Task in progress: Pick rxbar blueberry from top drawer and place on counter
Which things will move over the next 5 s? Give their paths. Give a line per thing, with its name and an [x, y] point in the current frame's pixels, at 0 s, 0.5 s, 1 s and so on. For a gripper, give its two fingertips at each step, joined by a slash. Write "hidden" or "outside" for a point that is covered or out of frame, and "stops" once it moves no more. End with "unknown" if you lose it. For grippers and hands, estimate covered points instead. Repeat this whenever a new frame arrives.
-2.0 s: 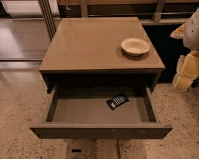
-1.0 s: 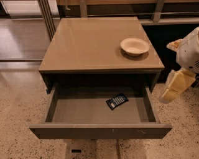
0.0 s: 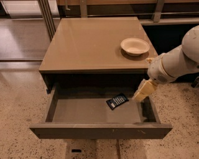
white robot gripper with yellow fingers: [135, 99]/[146, 60] [136, 103]/[147, 65] [133, 107]/[142, 72] [129, 110]/[138, 78] [129, 111]/[138, 79] [128, 110]/[138, 81] [123, 108]/[132, 82] [122, 109]/[133, 83] [120, 109]/[132, 84] [118, 108]/[130, 84] [116, 107]/[128, 83]

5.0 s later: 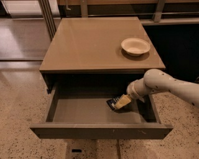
white robot gripper with yellow fingers: [116, 107]/[128, 83] [116, 109]/[129, 85] [116, 111]/[127, 86] [116, 112]/[126, 88] [115, 112]/[125, 88] [116, 110]/[124, 91] [116, 107]/[122, 94] [116, 106]/[122, 95] [116, 106]/[122, 95] [117, 103]/[122, 94] [118, 102]/[122, 94]

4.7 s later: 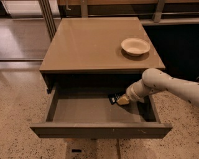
dark blue rxbar snack bar: [118, 97] [117, 98] [115, 99] [117, 95] [119, 90] [120, 87] [121, 83] [123, 76] [124, 69] [121, 63] [114, 55]
white robot gripper with yellow fingers: [118, 102]/[123, 94] [118, 101]/[122, 93] [118, 100]/[121, 93] [119, 97]/[123, 89] [121, 93]/[125, 85] [122, 91]/[127, 82] [123, 86]/[128, 78] [125, 78]/[129, 70] [125, 67]/[128, 60] [121, 58]/[124, 52] [114, 50]/[117, 45]

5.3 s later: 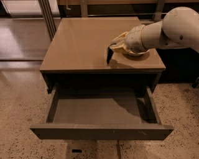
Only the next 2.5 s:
dark blue rxbar snack bar: [110, 53] [105, 49] [103, 48] [100, 49] [93, 54] [89, 57]
white robot gripper with yellow fingers: [110, 47]/[112, 43] [104, 43]/[105, 38] [101, 41]/[103, 36] [101, 44]/[105, 34] [101, 52]/[109, 25] [101, 57]/[113, 20]

